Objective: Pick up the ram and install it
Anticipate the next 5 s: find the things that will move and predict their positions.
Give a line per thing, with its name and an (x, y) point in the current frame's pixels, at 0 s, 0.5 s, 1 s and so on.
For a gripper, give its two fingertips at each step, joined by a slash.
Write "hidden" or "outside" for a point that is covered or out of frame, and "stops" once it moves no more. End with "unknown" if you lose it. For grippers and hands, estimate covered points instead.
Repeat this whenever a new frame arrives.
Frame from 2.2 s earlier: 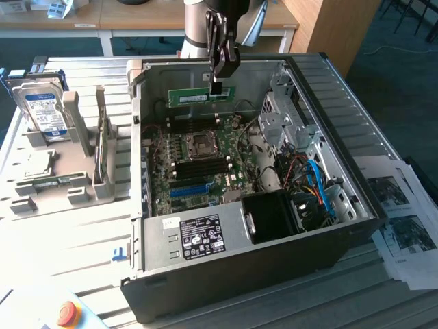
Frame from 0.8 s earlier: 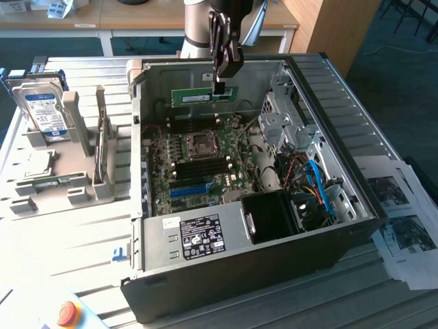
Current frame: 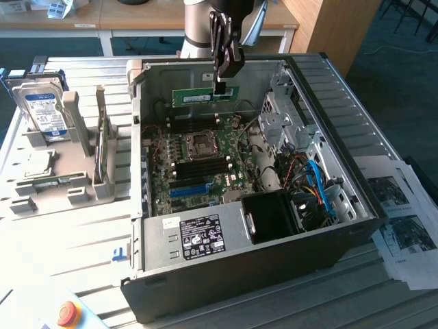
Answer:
green RAM stick: (205, 96) (205, 96) (205, 98) (205, 101) (205, 105) (204, 109) (204, 113) (204, 117) (204, 120) (204, 123) (203, 125)
black robot gripper: (220, 95)/(220, 91) (220, 95)/(220, 91) (219, 97)/(219, 93) (219, 100)/(219, 96) (219, 103)/(219, 100) (219, 107)/(219, 104) (218, 111)/(218, 107) (218, 114)/(218, 111) (217, 118)/(217, 114) (217, 121)/(217, 117) (217, 124)/(217, 120)

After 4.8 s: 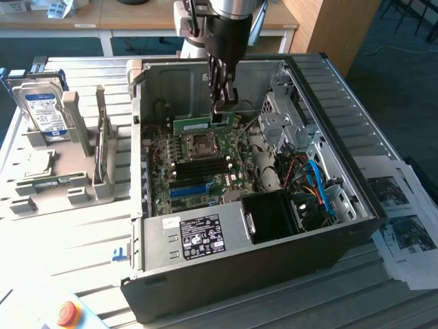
green RAM stick: (203, 124) (203, 127) (203, 130) (202, 133) (202, 135) (202, 138) (202, 141) (202, 144) (202, 147) (202, 149) (202, 151)
black robot gripper: (217, 123)/(217, 119) (217, 126)/(217, 122) (216, 129)/(216, 125) (216, 132)/(216, 128) (215, 134)/(215, 131) (215, 137)/(215, 133) (215, 140)/(215, 136) (215, 143)/(215, 139) (214, 145)/(214, 142) (214, 147)/(214, 144) (214, 149)/(214, 146)

